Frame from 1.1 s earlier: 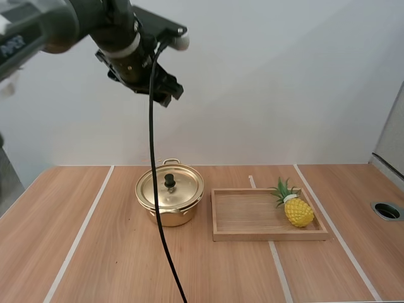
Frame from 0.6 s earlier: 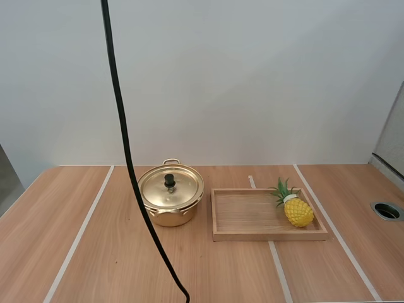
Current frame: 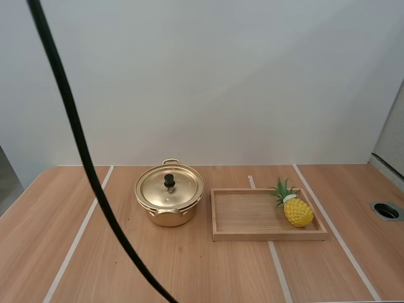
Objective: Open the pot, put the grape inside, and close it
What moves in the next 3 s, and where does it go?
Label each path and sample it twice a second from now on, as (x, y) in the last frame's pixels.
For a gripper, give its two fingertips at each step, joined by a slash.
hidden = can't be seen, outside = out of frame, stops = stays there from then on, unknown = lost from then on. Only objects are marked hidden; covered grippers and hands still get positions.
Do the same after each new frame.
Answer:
robot's left gripper: outside outside outside (45, 81)/(45, 81) (111, 176)/(111, 176) (117, 199)/(117, 199) (114, 216)/(114, 216)
robot's right gripper: outside outside outside (352, 84)/(352, 84) (312, 164)/(312, 164) (295, 213)/(295, 213) (297, 224)/(297, 224)

